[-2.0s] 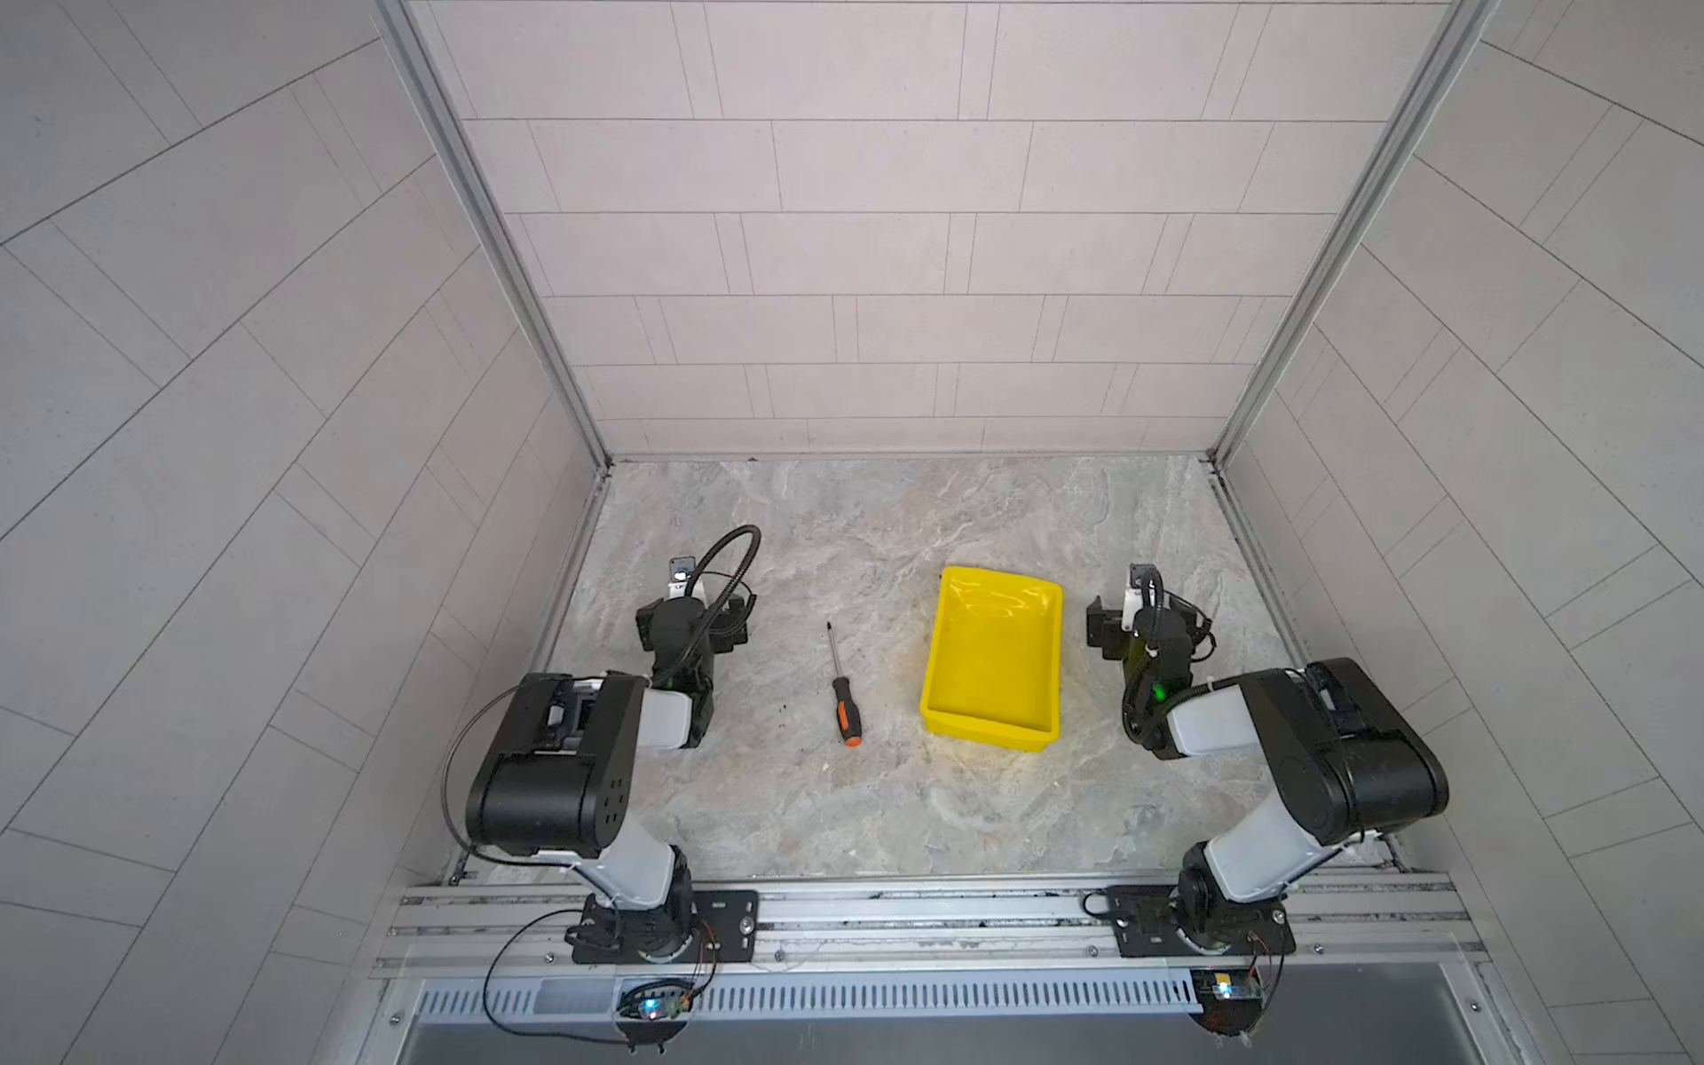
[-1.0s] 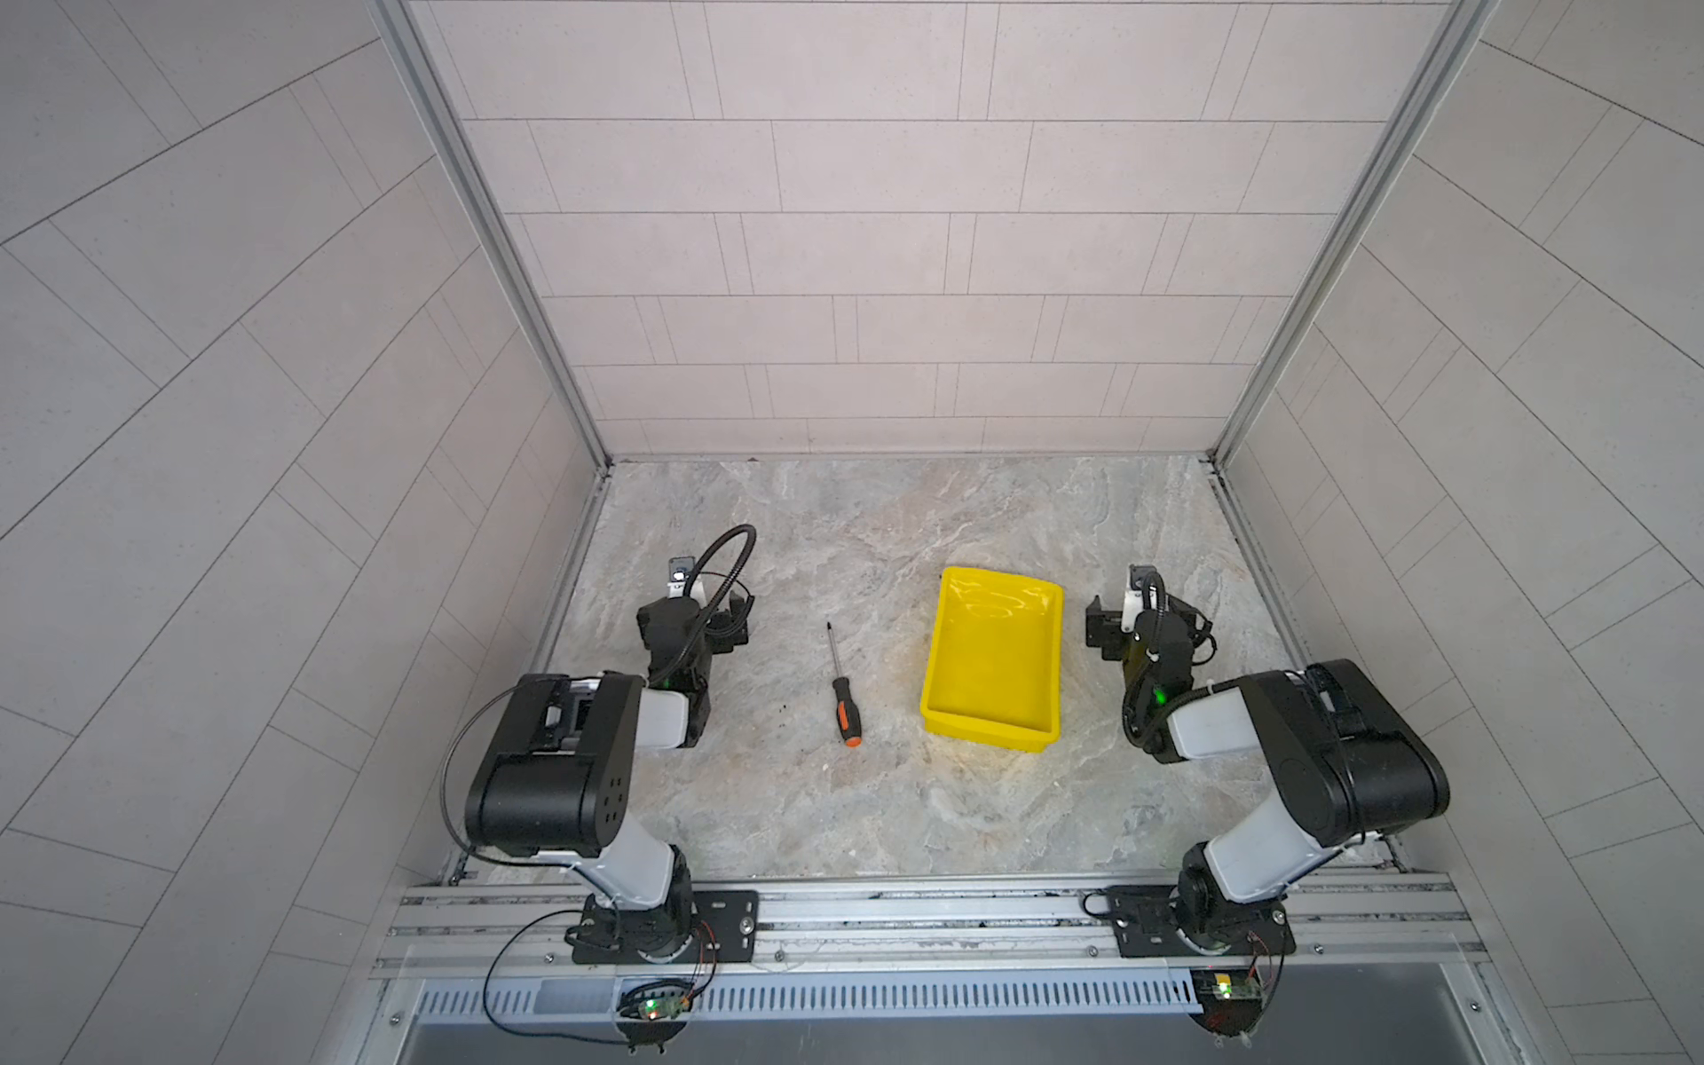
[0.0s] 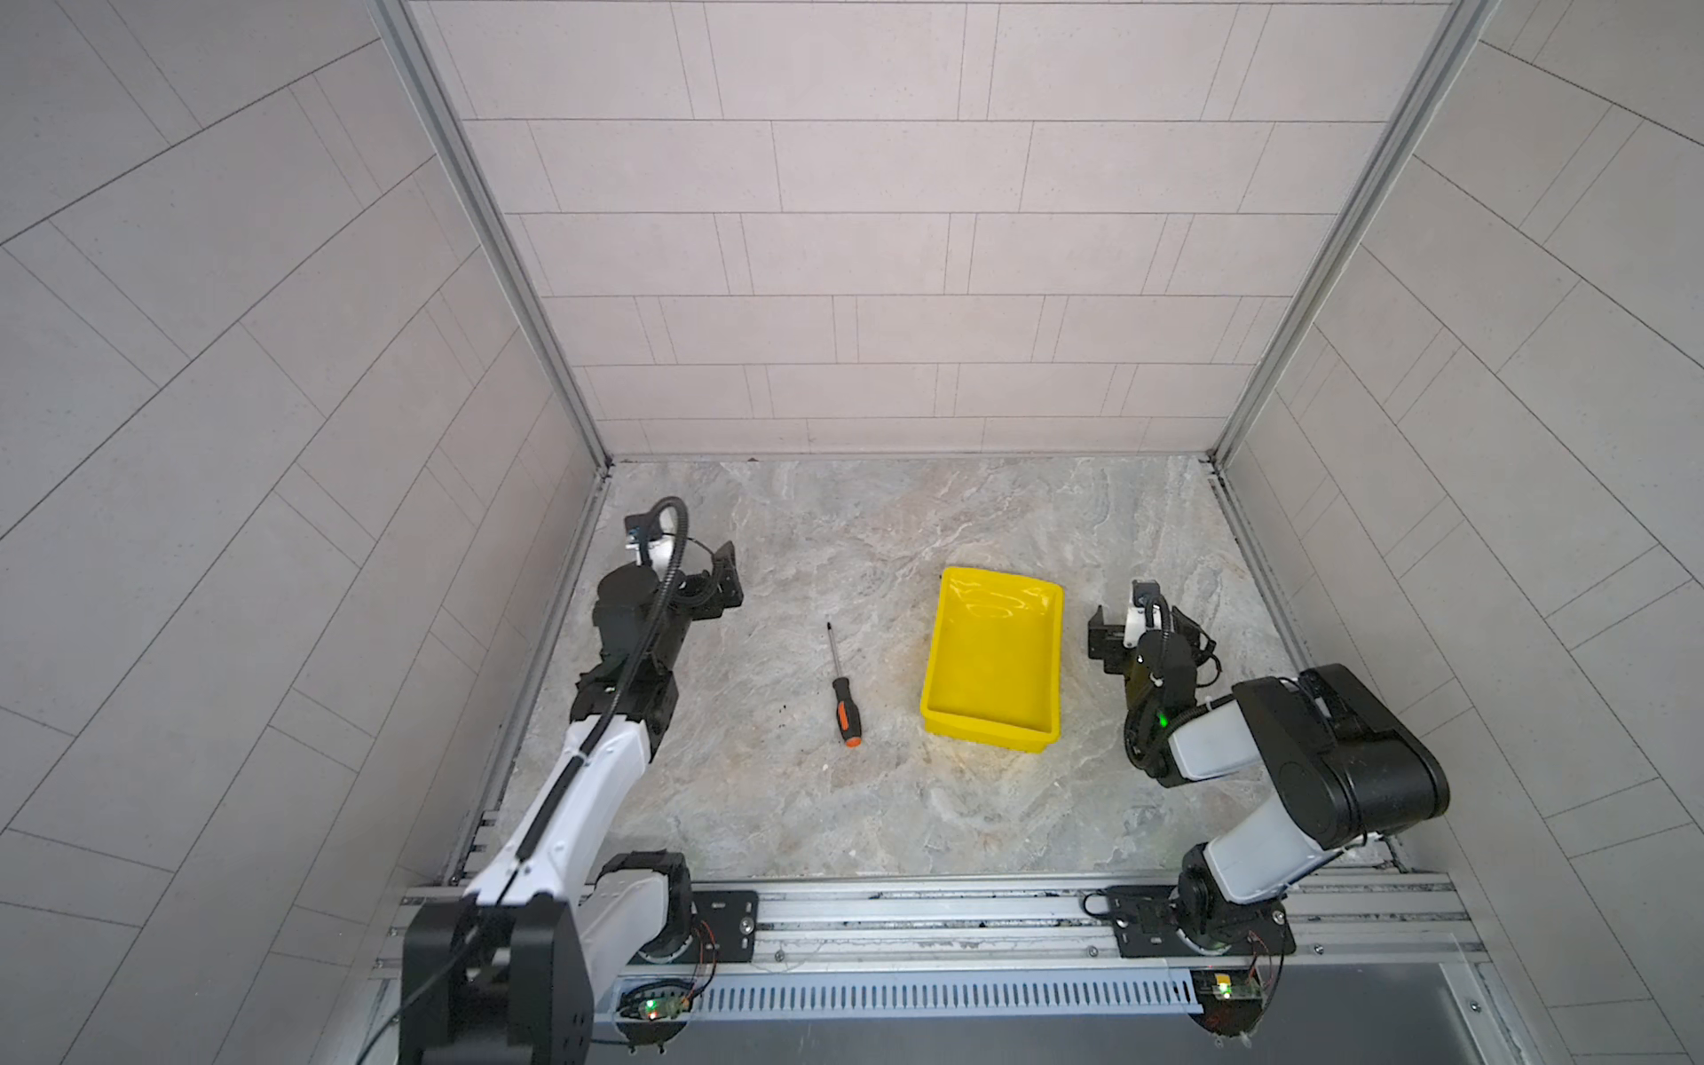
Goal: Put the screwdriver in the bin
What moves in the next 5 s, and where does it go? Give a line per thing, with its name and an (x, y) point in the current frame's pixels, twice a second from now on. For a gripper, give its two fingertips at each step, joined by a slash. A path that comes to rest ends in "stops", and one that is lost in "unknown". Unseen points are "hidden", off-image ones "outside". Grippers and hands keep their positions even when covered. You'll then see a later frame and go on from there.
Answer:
left gripper: (634, 548)/(729, 543) (667, 647)/(750, 644) (674, 651)/(743, 645) (659, 659)/(727, 651) (645, 674)/(706, 667) (628, 700)/(687, 695) (719, 711)/(775, 719) (815, 690)/(865, 698) (822, 695)/(874, 698) (833, 700)/(867, 700) (839, 681)/(863, 681)
right gripper: (1097, 607)/(1198, 623) (1105, 606)/(1197, 618) (1130, 578)/(1226, 596) (1152, 666)/(1231, 679) (1126, 673)/(1205, 683) (1121, 687)/(1201, 698) stops

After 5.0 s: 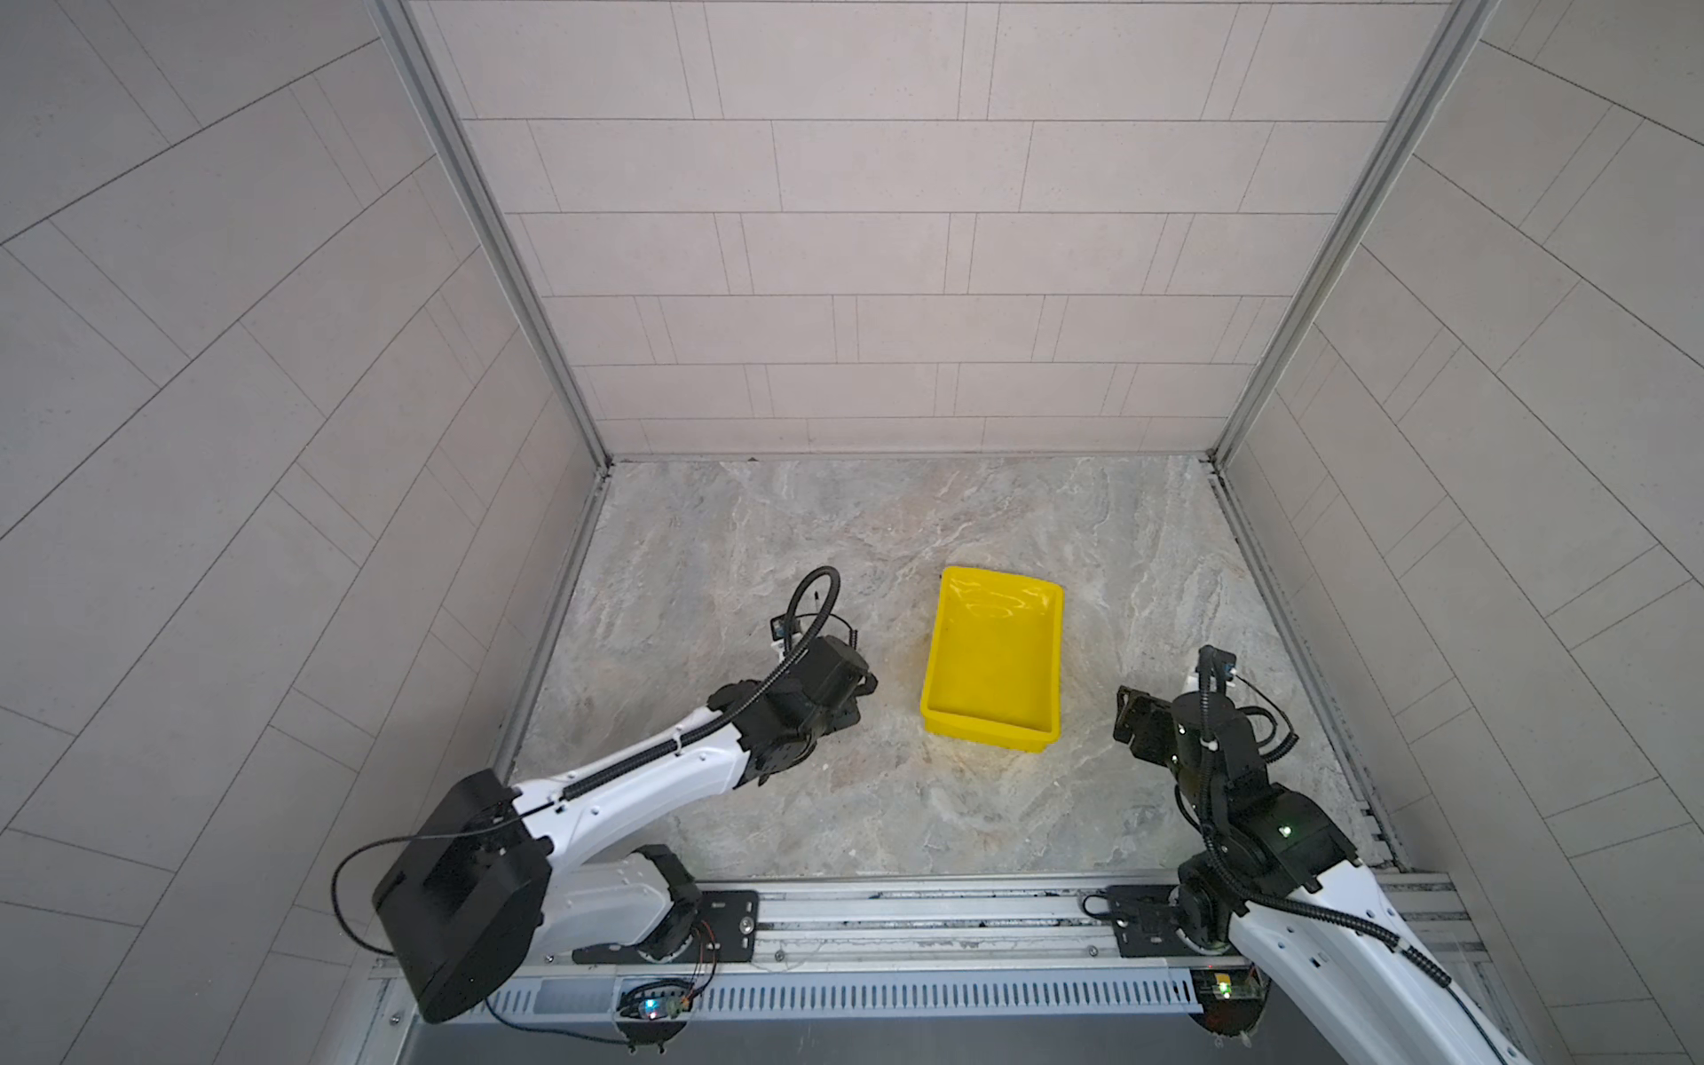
left gripper: (839, 679)/(863, 679) (958, 668)/(983, 676) (988, 674)/(1012, 682) (949, 651)/(986, 660) (897, 625)/(947, 635) (799, 645)/(870, 650) (721, 693)/(822, 692) (707, 705)/(814, 702) (708, 706)/(815, 703) (706, 703)/(816, 699) (697, 690)/(811, 685)
right gripper: (1121, 690)/(1198, 700) (1124, 687)/(1204, 698) (1129, 690)/(1209, 700) (1128, 691)/(1207, 701) (1127, 692)/(1204, 702) (1124, 692)/(1202, 703) (1119, 692)/(1199, 703) (1115, 666)/(1195, 674) (1099, 625)/(1188, 630) (1098, 606)/(1195, 613) (1110, 593)/(1204, 609)

